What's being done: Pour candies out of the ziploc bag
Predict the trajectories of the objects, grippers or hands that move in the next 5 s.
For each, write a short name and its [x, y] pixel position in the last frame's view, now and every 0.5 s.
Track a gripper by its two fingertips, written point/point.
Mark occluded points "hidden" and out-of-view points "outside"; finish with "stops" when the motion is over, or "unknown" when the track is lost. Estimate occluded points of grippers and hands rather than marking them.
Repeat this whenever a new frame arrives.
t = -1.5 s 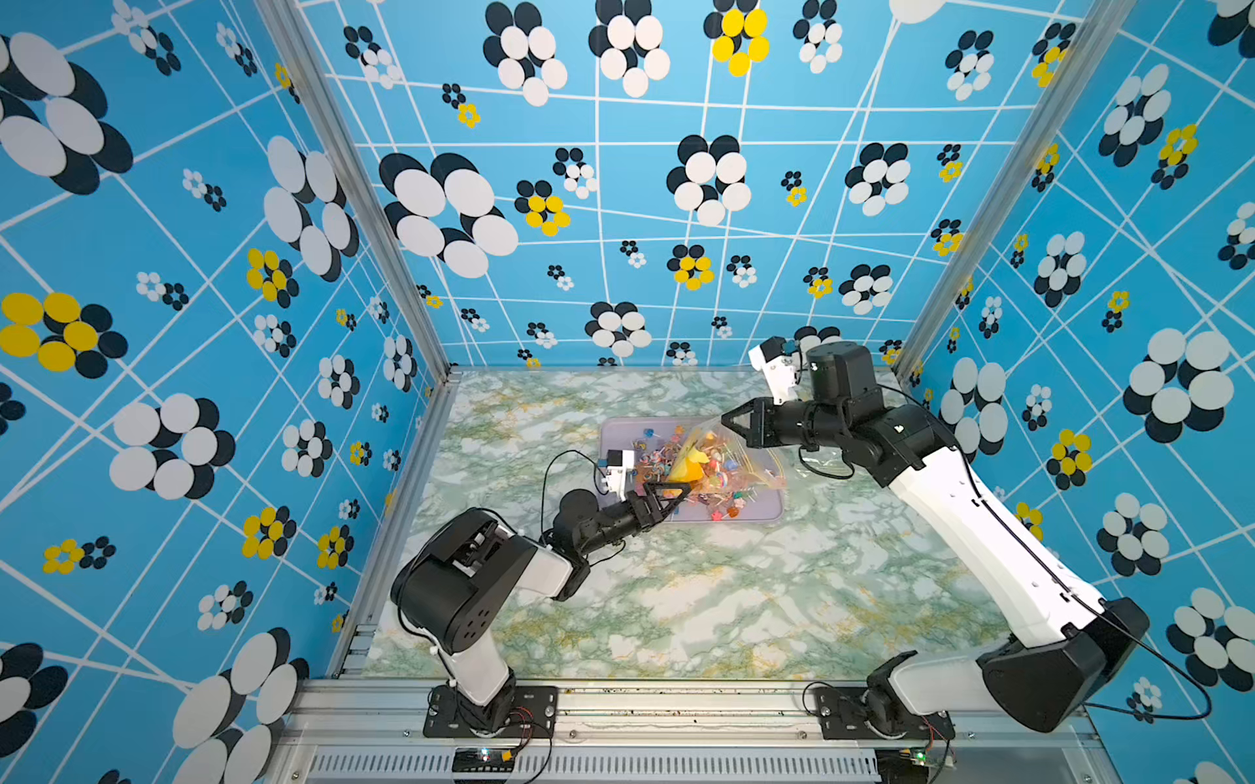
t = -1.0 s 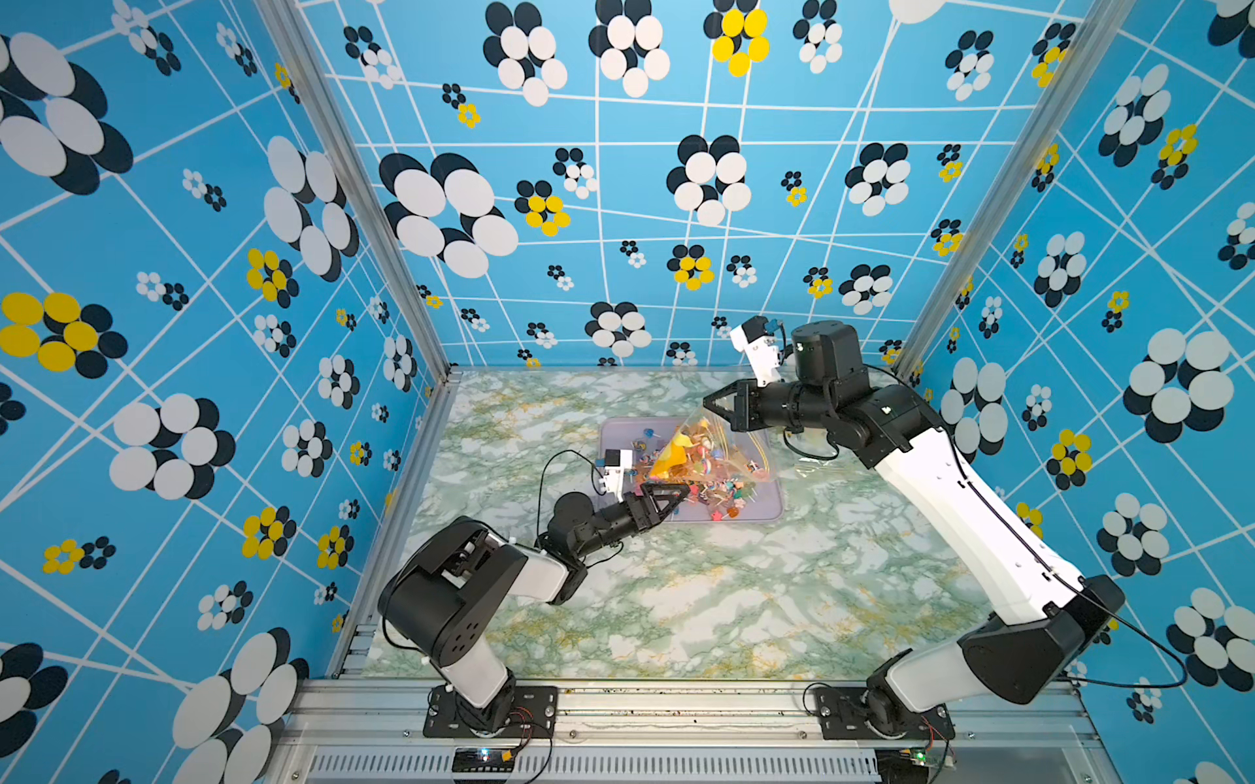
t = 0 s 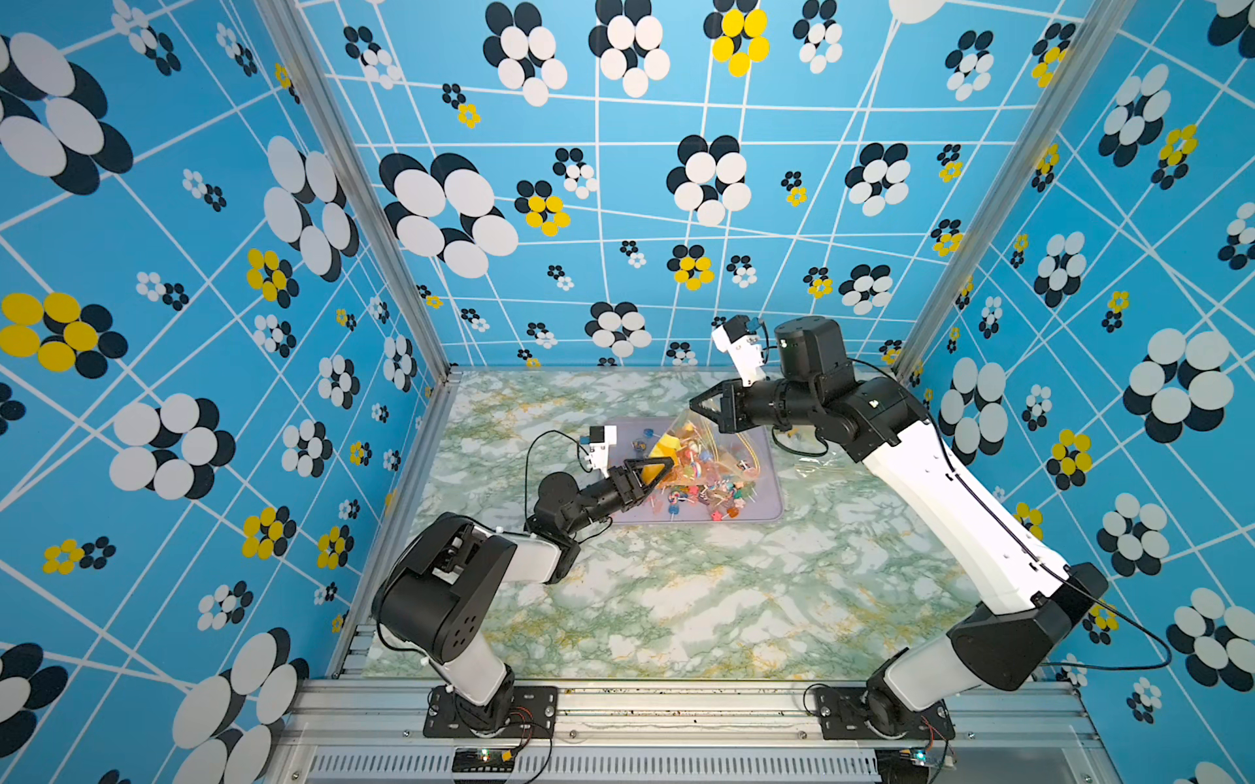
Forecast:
clear ziploc bag with yellow print: [686, 453] [681, 456] [676, 459] [669, 464] [660, 471] [648, 473] [641, 476] [639, 476] [639, 474] stops
colorful candies: [698, 474] [695, 475] [691, 476] [686, 480] [681, 483] stops
robot's left gripper: [665, 472]/[670, 467] [667, 471]/[669, 469] [657, 477]/[659, 475] [647, 477]/[650, 475] [633, 481]/[637, 479] [619, 477]/[625, 476] [611, 476]/[617, 476] [613, 474]/[619, 475] [612, 467]/[619, 468] [615, 456]/[622, 458] [616, 449]/[622, 451]
robot's right gripper: [692, 404]/[692, 404] [690, 403]/[690, 403] [681, 407]/[681, 407] [683, 412]/[684, 412] [676, 430]/[677, 430] [664, 436]/[665, 436] [661, 445]/[662, 446] [658, 442]/[658, 442] [653, 439]/[653, 439] stops

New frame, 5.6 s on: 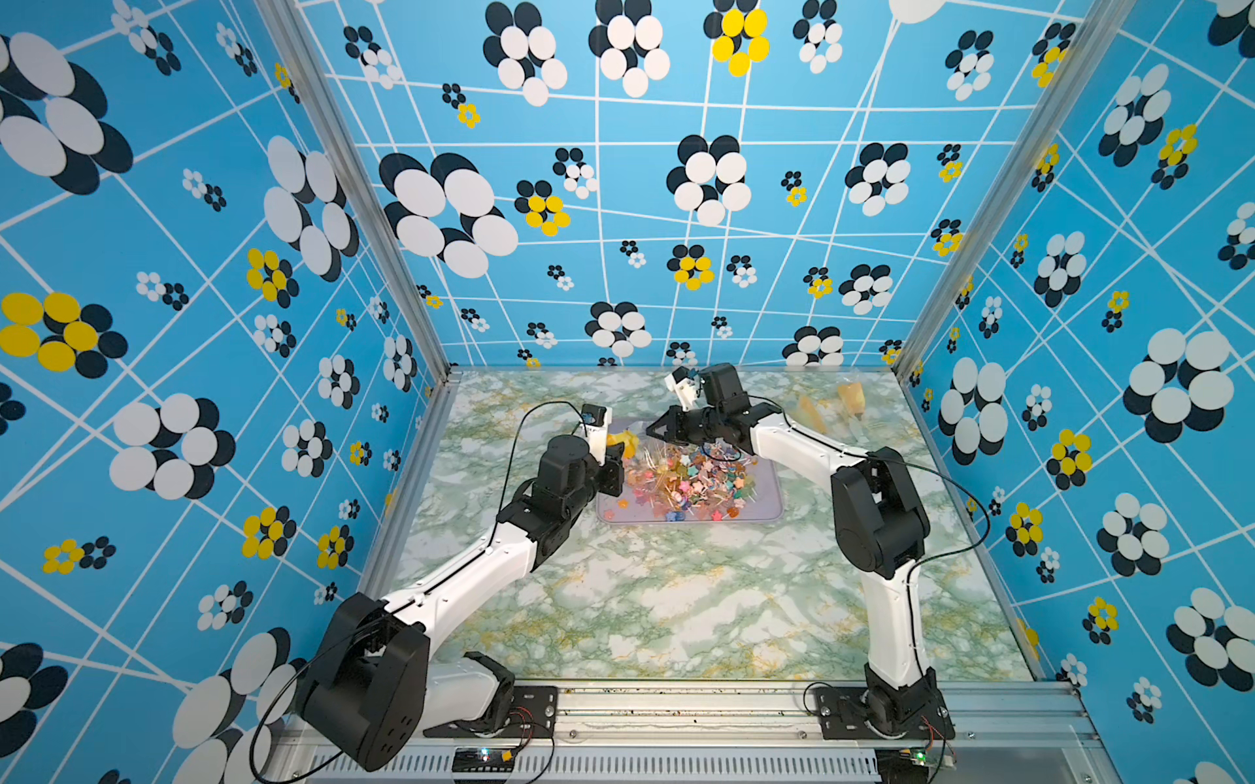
clear ziploc bag with yellow print: [647, 463] [647, 459] [647, 456] [647, 452] [648, 448] [653, 443] [662, 438] [672, 437] [681, 439] [687, 439] [693, 435]
robot's left gripper: [617, 442]/[624, 444] [618, 434]/[625, 436] [617, 427]/[624, 429] [618, 423]/[625, 425] [621, 415]/[628, 418] [627, 406]/[634, 409] [639, 404]/[646, 406] [648, 406]/[655, 409] [660, 408]/[666, 411] [666, 409]/[673, 412] [670, 407]/[676, 410]
robot's right gripper: [648, 430]/[648, 430] [647, 426]/[647, 426] [642, 420]/[642, 420] [642, 422]/[642, 422] [647, 416]/[647, 416] [658, 409]/[658, 409] [673, 411]/[673, 411] [685, 416]/[685, 416] [698, 421]/[698, 421] [709, 418]/[709, 418] [714, 416]/[714, 416]

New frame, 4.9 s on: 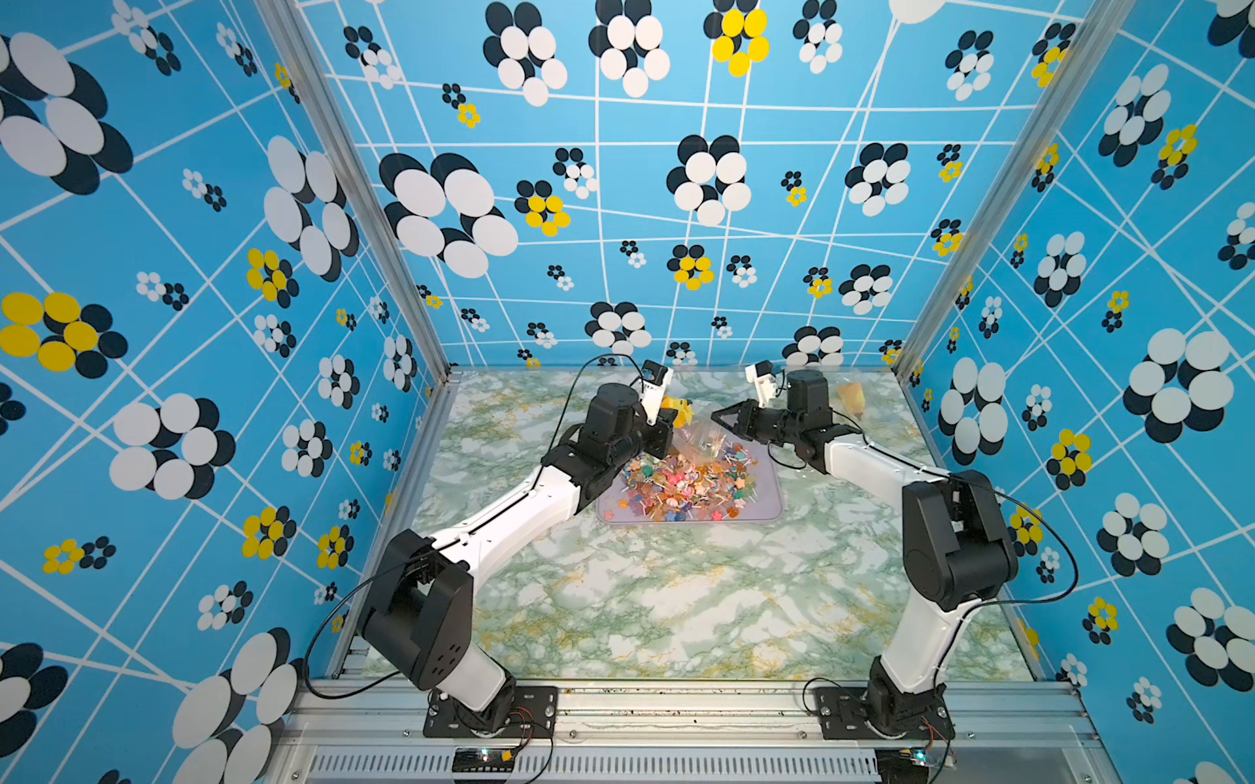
clear ziploc bag with yellow print: [692, 435] [695, 437] [693, 437] [686, 431] [682, 439] [671, 431] [663, 436] [667, 435] [653, 439] [720, 402] [816, 415]
robot's left gripper: [670, 407]/[676, 410] [661, 399]/[686, 411] [661, 399]/[686, 412] [614, 386]/[658, 394] [633, 401]/[665, 402] [634, 390]/[634, 390] [633, 397]/[633, 397] [648, 390]/[648, 390] [620, 373]/[652, 377] [577, 380]/[616, 381] [567, 398]/[608, 399]
robot's right gripper: [714, 416]/[714, 416] [720, 427]/[720, 427] [716, 430]/[716, 430] [713, 434]/[714, 434] [706, 437]/[707, 437] [697, 410]/[697, 410] [690, 422]/[690, 422] [688, 423]/[689, 423] [694, 424]/[694, 424] [756, 383]/[757, 383] [850, 422]/[851, 424]

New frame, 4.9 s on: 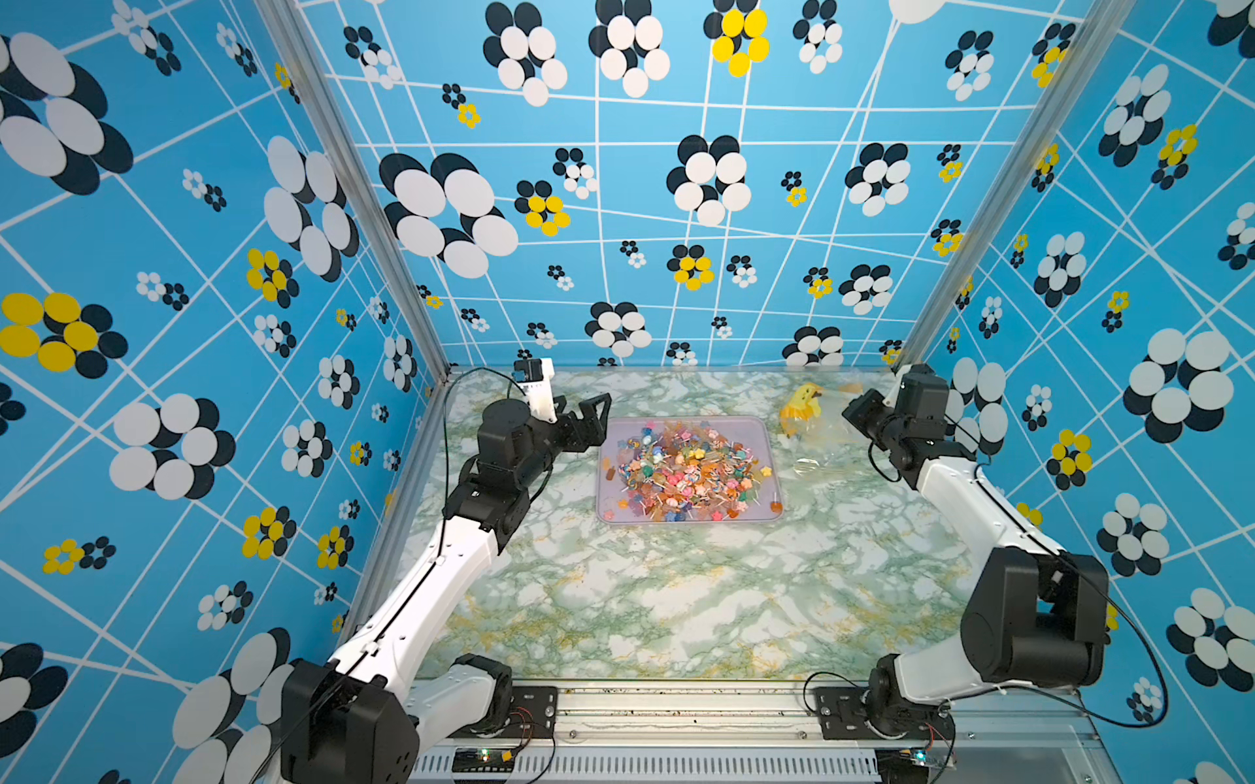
robot's left gripper: [568, 398]/[609, 398] [565, 400]/[607, 400] [561, 399]/[606, 400] [544, 405]/[593, 405] [529, 440]/[581, 441] [501, 485]/[553, 484] [491, 507]/[541, 505] [484, 508]/[534, 503] [481, 510]/[531, 505] [496, 491]/[544, 488] [504, 473]/[552, 469]
robot's right gripper: [852, 403]/[852, 403] [852, 435]/[868, 453] [861, 418]/[881, 439] [855, 433]/[887, 450] [848, 484]/[891, 499] [846, 513]/[899, 526] [850, 513]/[903, 529] [847, 508]/[900, 523] [842, 507]/[894, 521] [843, 497]/[894, 512] [840, 487]/[890, 502]

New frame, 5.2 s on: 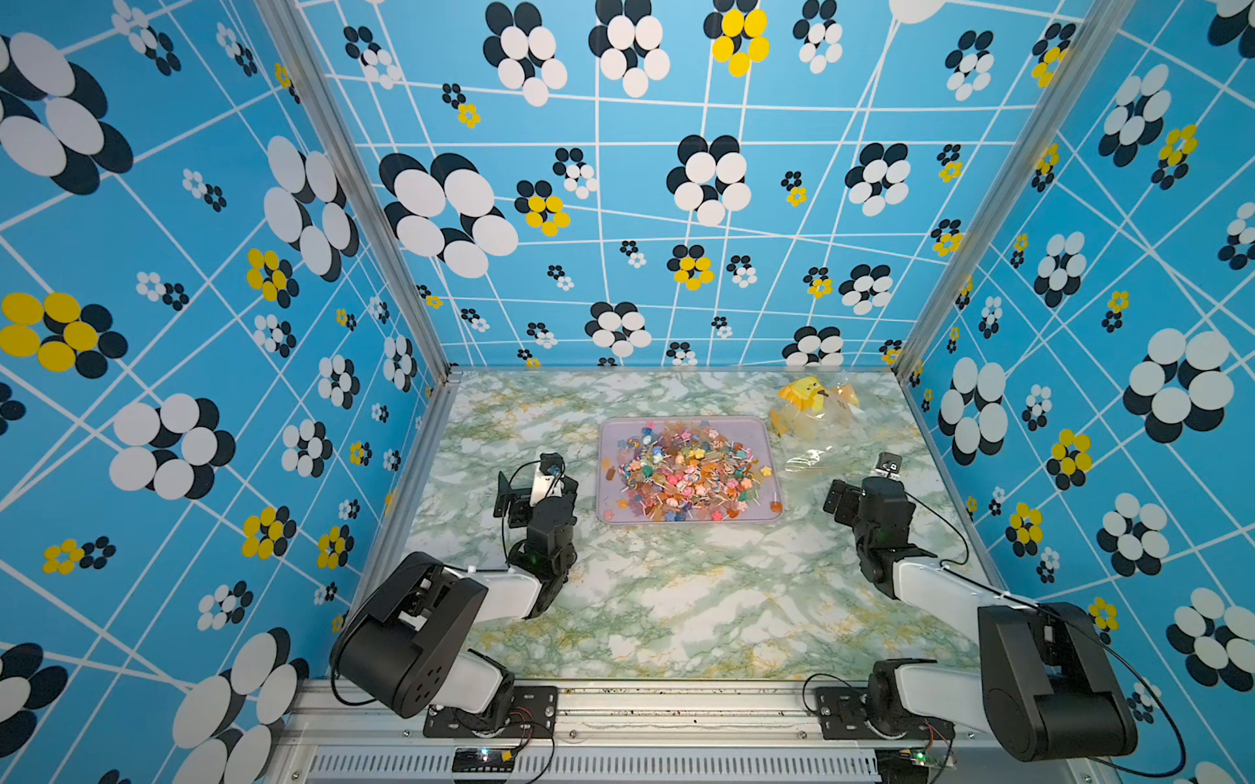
robot's left gripper: [503, 471]/[552, 467] [503, 471]/[552, 466] [496, 470]/[545, 464] [487, 472]/[537, 463] [484, 479]/[534, 470] [469, 487]/[519, 474] [499, 481]/[547, 479] [491, 463]/[538, 461] [505, 465]/[551, 466] stops

